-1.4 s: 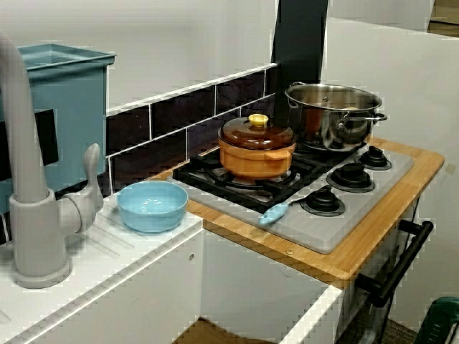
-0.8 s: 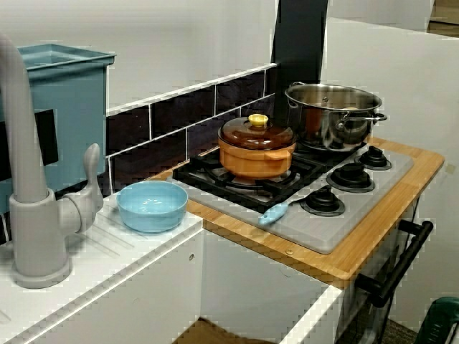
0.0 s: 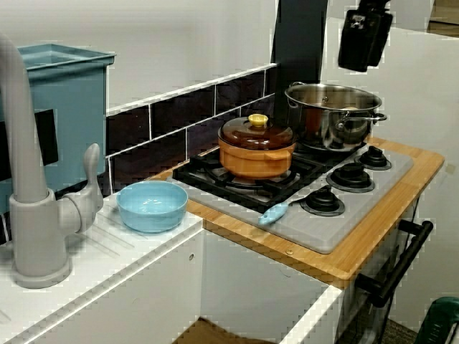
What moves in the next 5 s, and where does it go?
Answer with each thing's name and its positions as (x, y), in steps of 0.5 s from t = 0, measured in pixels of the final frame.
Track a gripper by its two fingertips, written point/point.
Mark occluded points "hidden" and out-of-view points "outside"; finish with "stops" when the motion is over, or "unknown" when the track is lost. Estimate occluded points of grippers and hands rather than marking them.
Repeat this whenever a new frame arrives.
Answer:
black robot gripper: (351, 70)/(369, 65) (324, 77)/(344, 73) (297, 84)/(320, 81) (278, 93)/(303, 90) (264, 103)/(291, 100) (251, 113)/(279, 110) (247, 118)/(274, 114) (245, 122)/(270, 116) (244, 126)/(267, 119) (248, 127)/(268, 120) (252, 127)/(269, 120)

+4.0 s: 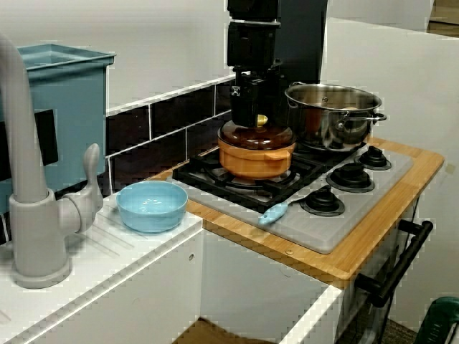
glass lid with yellow knob: (257, 133) (259, 132) (262, 131) (264, 129) (266, 126) (267, 114) (269, 102) (274, 90) (282, 76) (286, 63) (287, 53)
black robot gripper: (244, 126)/(267, 119) (248, 127)/(268, 120) (252, 127)/(269, 120) (254, 125)/(271, 118) (256, 122)/(273, 115) (258, 108)/(275, 102) (260, 96)/(278, 90) (264, 84)/(282, 79) (272, 70)/(290, 64) (276, 58)/(294, 51) (277, 47)/(295, 41)

